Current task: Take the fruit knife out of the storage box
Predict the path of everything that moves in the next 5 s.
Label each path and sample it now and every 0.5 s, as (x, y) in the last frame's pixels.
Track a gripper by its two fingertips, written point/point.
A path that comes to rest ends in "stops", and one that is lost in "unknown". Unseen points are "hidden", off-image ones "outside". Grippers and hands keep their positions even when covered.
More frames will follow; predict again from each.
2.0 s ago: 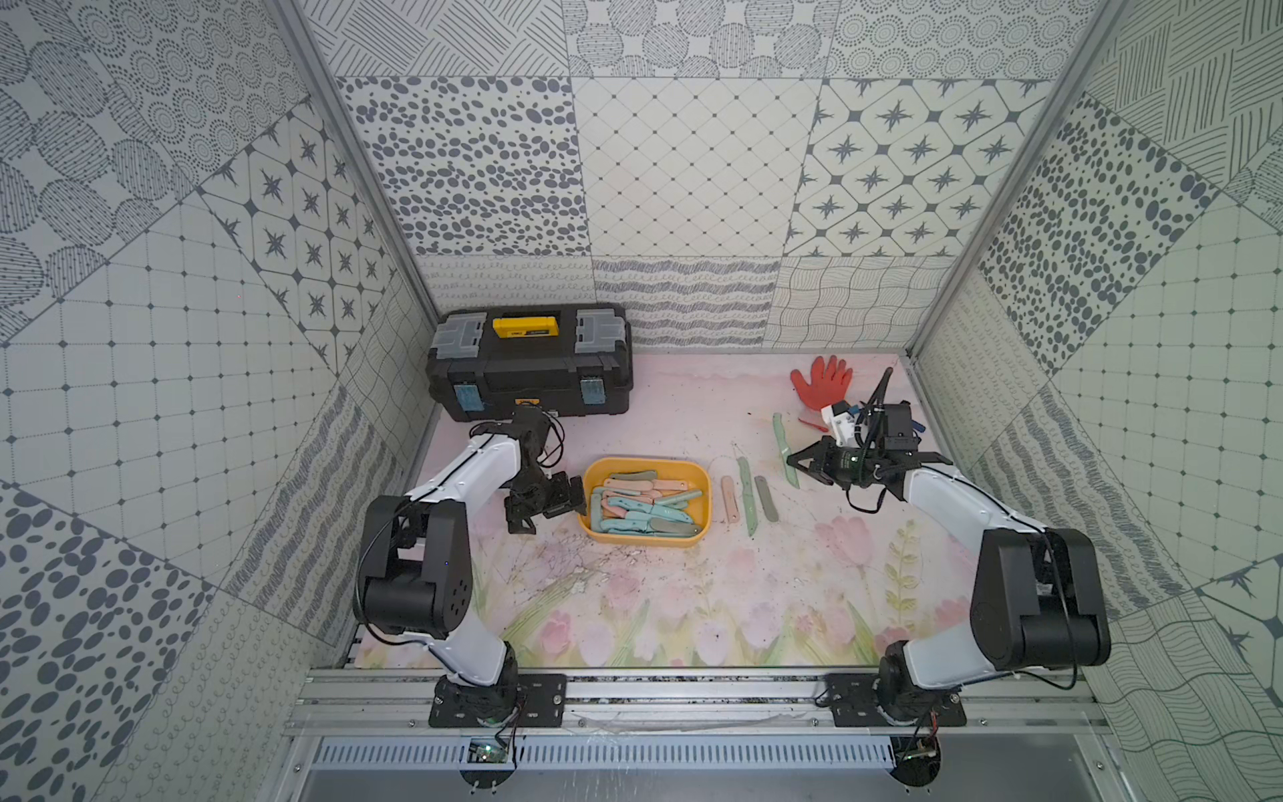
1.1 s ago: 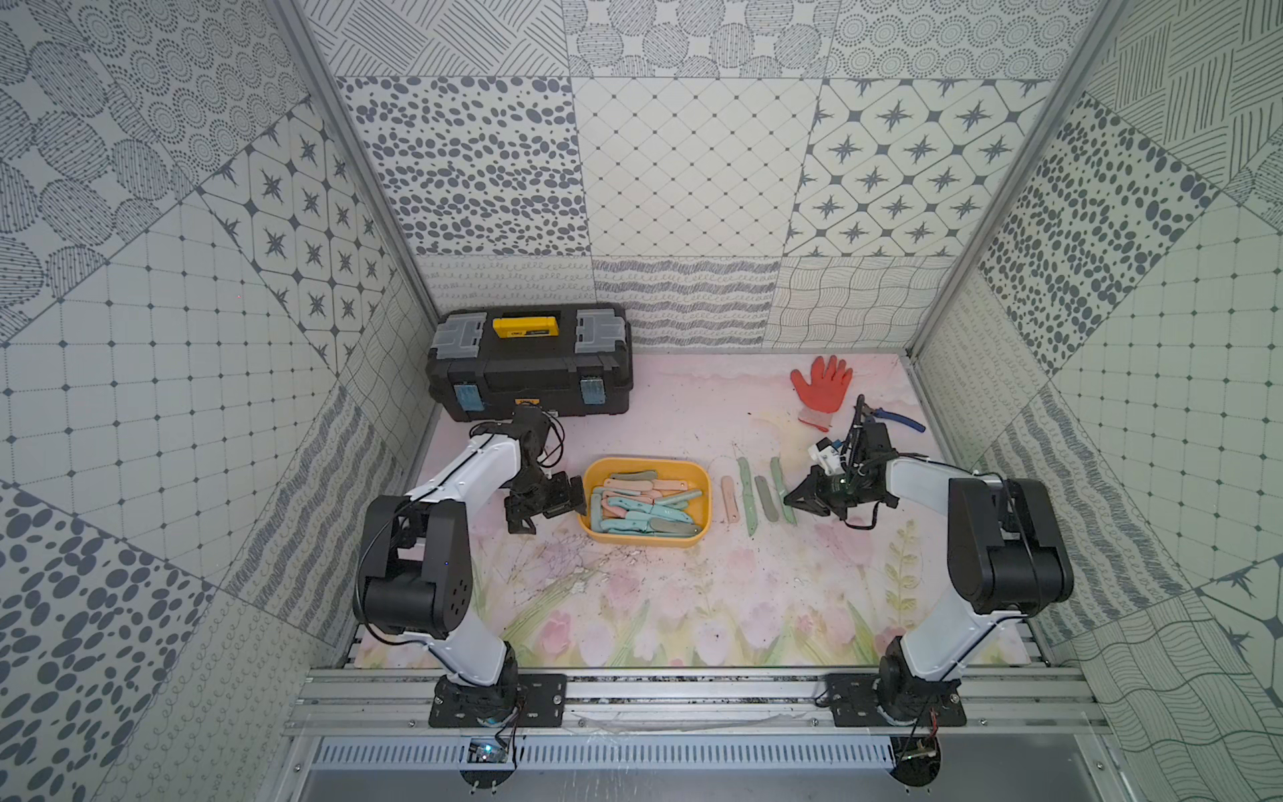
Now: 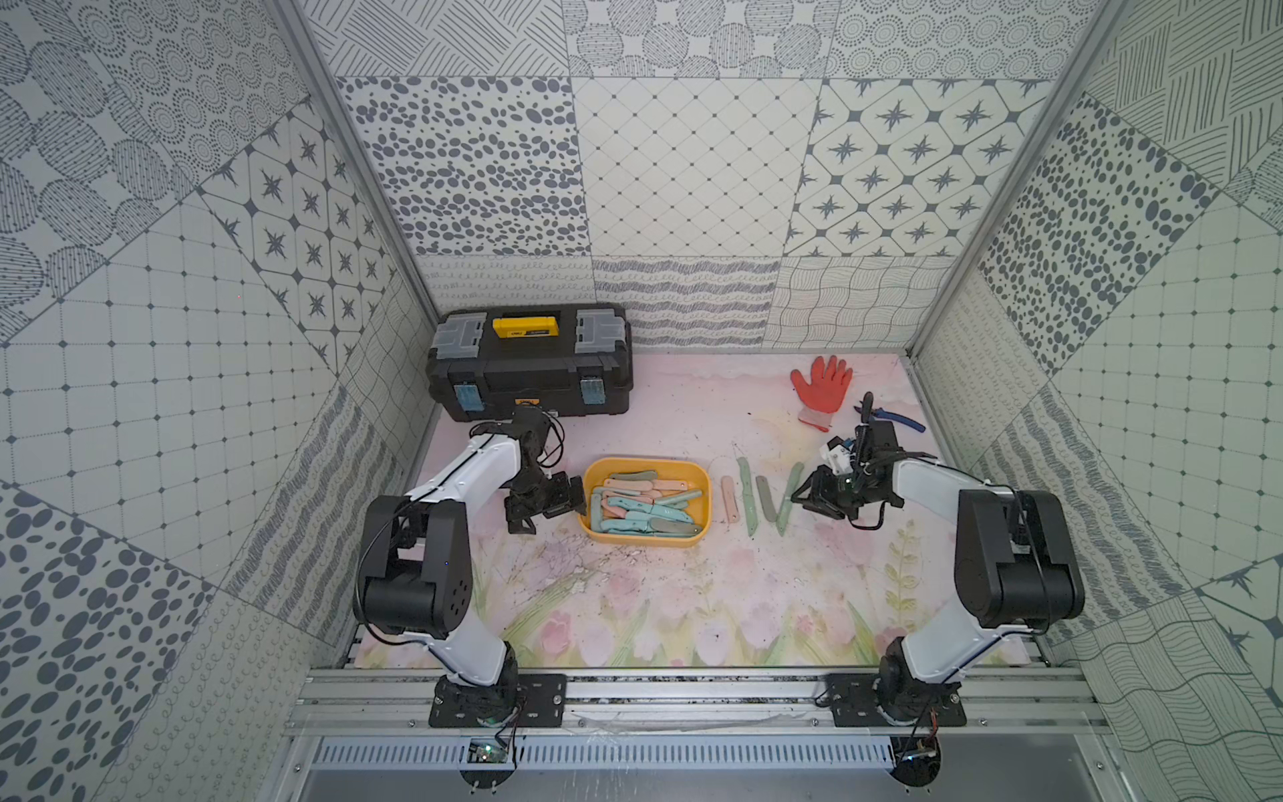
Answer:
right gripper: (790, 501)/(792, 495) (784, 499)/(788, 491) (776, 485)/(782, 477) (769, 478)/(775, 470) (753, 476)/(757, 468) (696, 478)/(694, 470) (650, 485)/(641, 476) (643, 504)/(631, 494) (641, 511)/(629, 499) stops

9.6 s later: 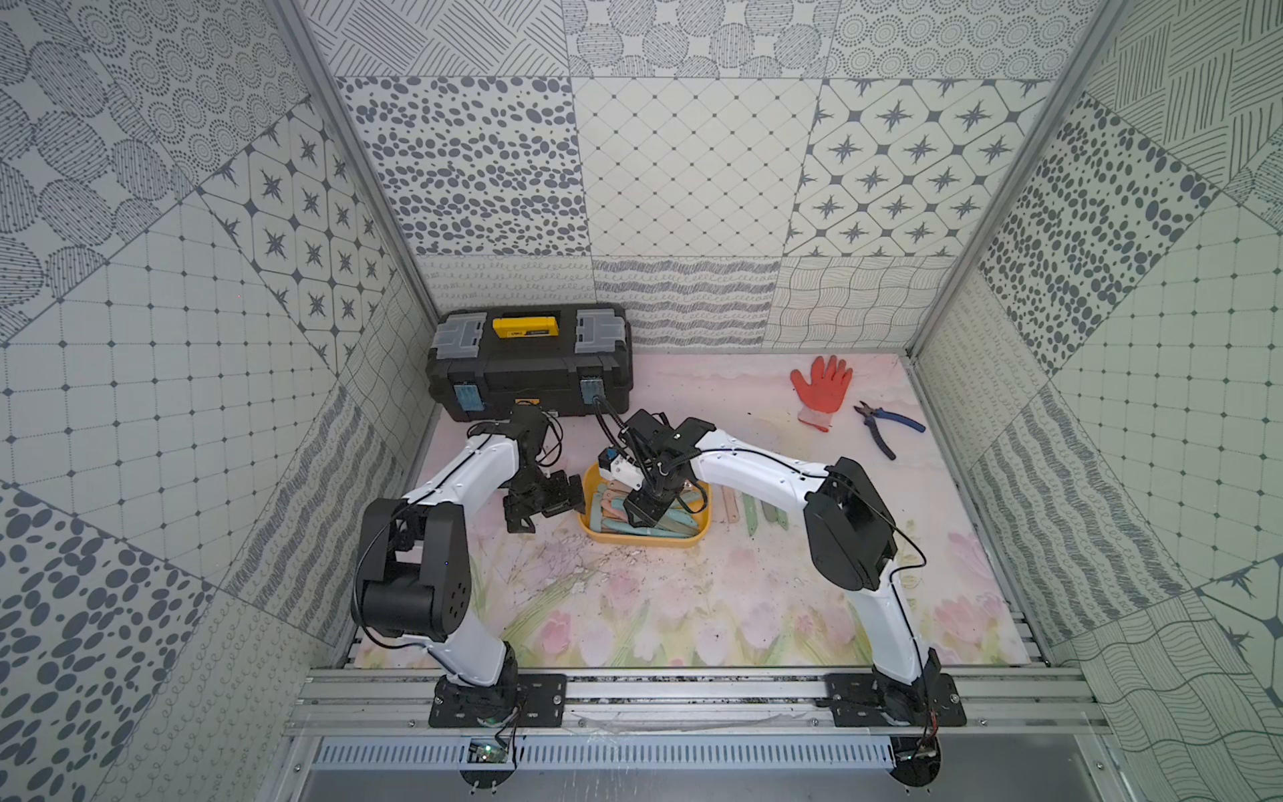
teal fruit knife: (649, 513) (647, 511) (644, 508) (644, 499) (672, 445) (770, 484) (798, 501) stops
right gripper: (639, 525)/(628, 515) (639, 521)/(629, 512) (639, 516)/(631, 508) (639, 499)/(634, 493) (668, 443)/(662, 437) (766, 473)/(765, 465) (792, 490)/(792, 482) (791, 495)/(790, 487) (790, 494)/(789, 485) (768, 493)/(766, 483) (713, 491)/(706, 481)

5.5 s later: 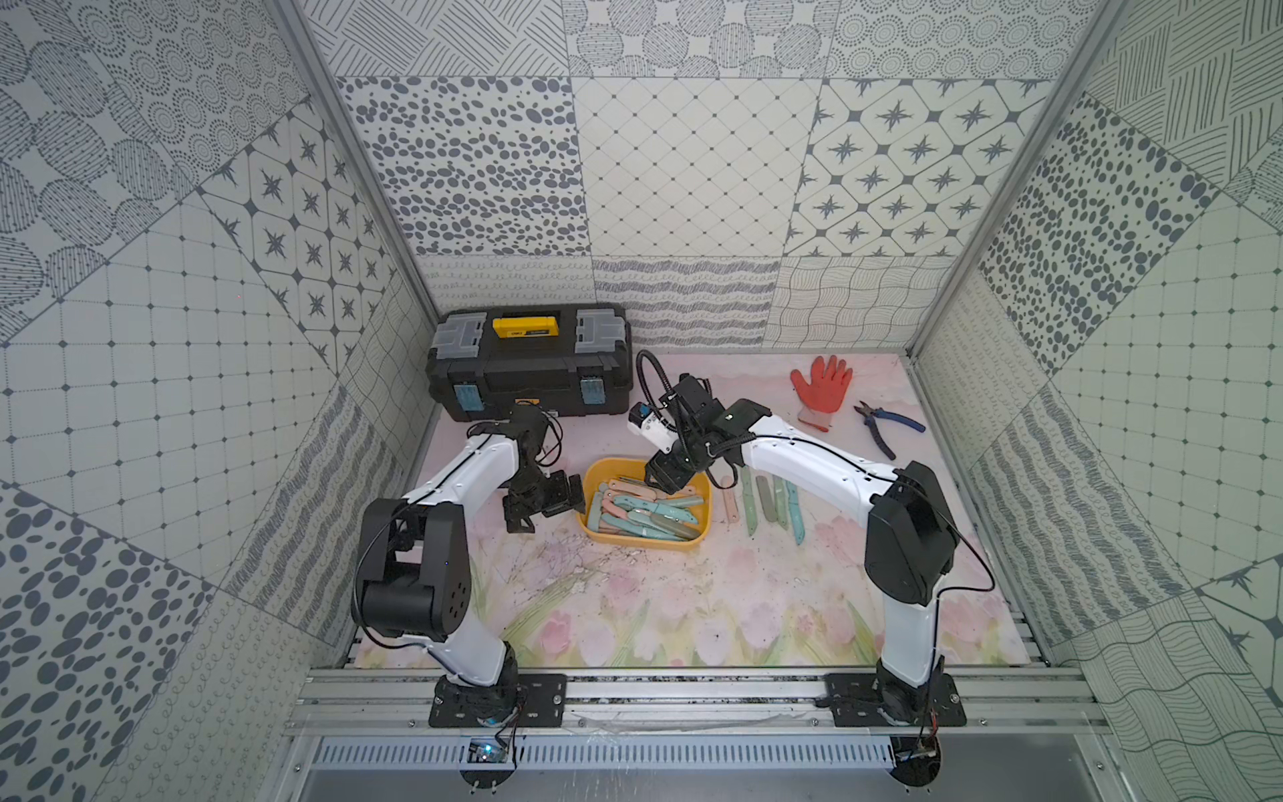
teal fruit knife: (658, 509) (658, 509) (657, 509) (655, 509) (655, 507) (654, 502) (686, 477) (746, 435) (804, 459) (812, 497) (812, 507)
right gripper: (658, 489)/(645, 479) (651, 510)/(639, 500) (649, 514)/(639, 503) (648, 511)/(639, 503) (649, 509)/(641, 501) (648, 504)/(640, 496) (681, 479)/(675, 472) (743, 437)/(741, 431) (802, 457)/(802, 449) (808, 493)/(808, 485) (808, 501)/(810, 493)

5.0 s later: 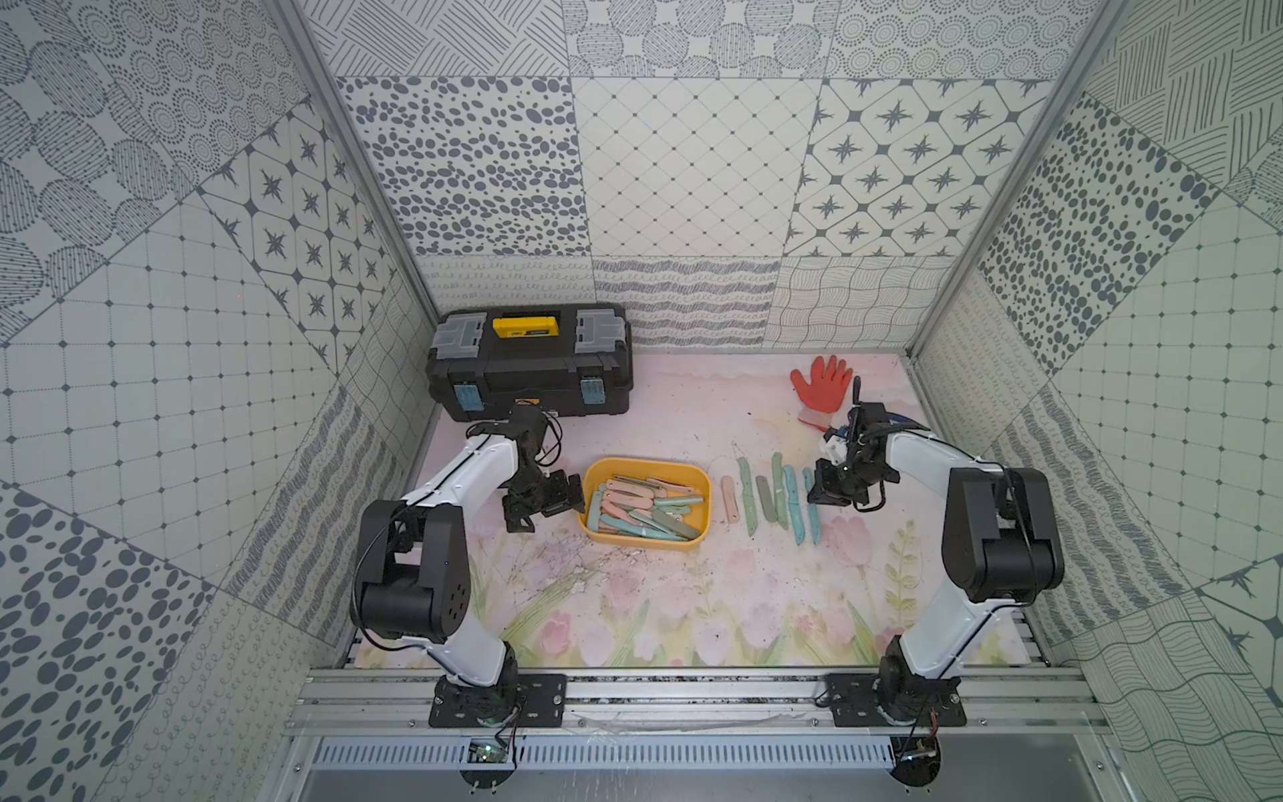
right gripper: (808, 501)/(810, 493) (806, 501)/(808, 493) (801, 501)/(803, 491) (786, 484)/(785, 472) (743, 454)/(737, 442) (664, 476)/(654, 464) (641, 498)/(629, 485) (639, 498)/(628, 485) (639, 494)/(631, 483) (639, 488)/(631, 480) (644, 479)/(638, 471)

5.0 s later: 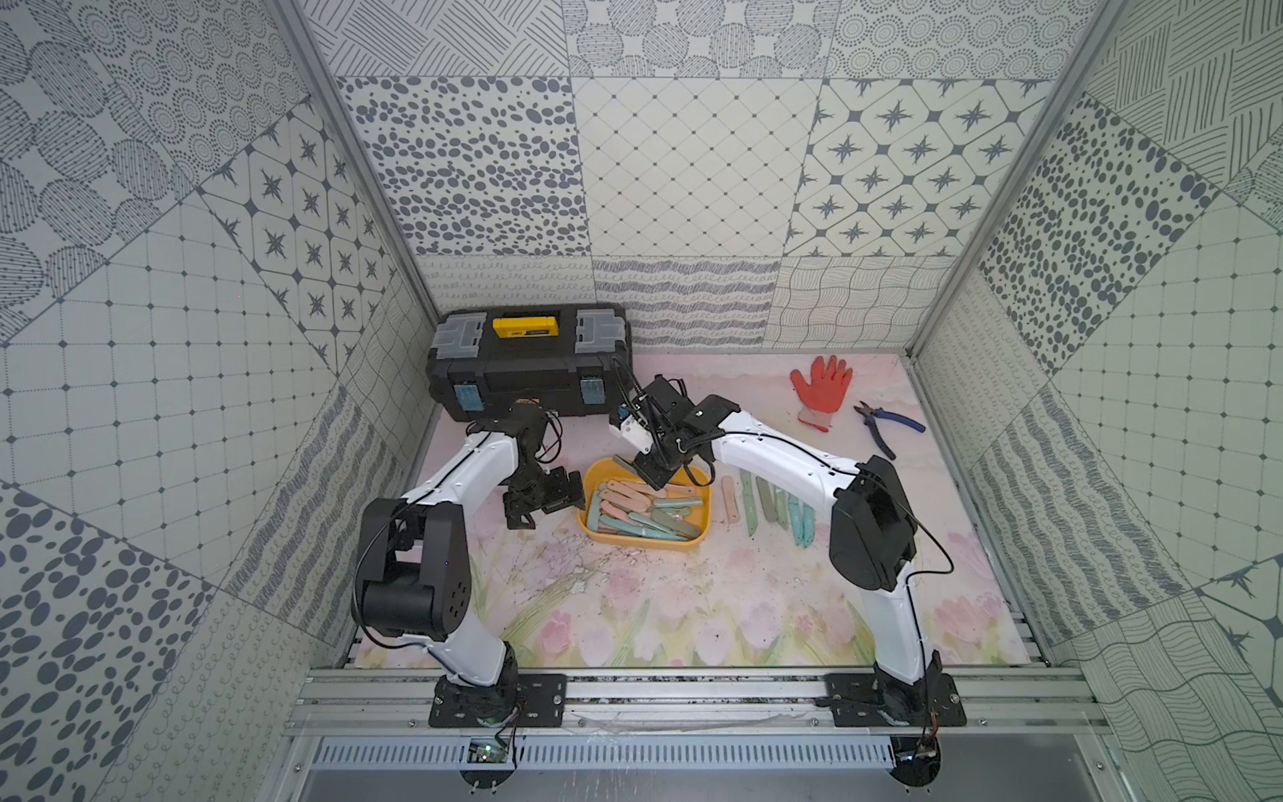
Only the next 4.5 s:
olive green folding knife: (634, 469) (654, 459) (760, 433) (806, 467) (819, 499) (825, 506) stops
right gripper: (644, 479)/(638, 471) (664, 471)/(658, 463) (766, 449)/(762, 441) (807, 477)/(806, 470) (819, 507)/(819, 499) (824, 515)/(824, 507) (825, 510)/(828, 500) (819, 499)/(825, 489) (810, 491)/(816, 483) (793, 470)/(791, 459)

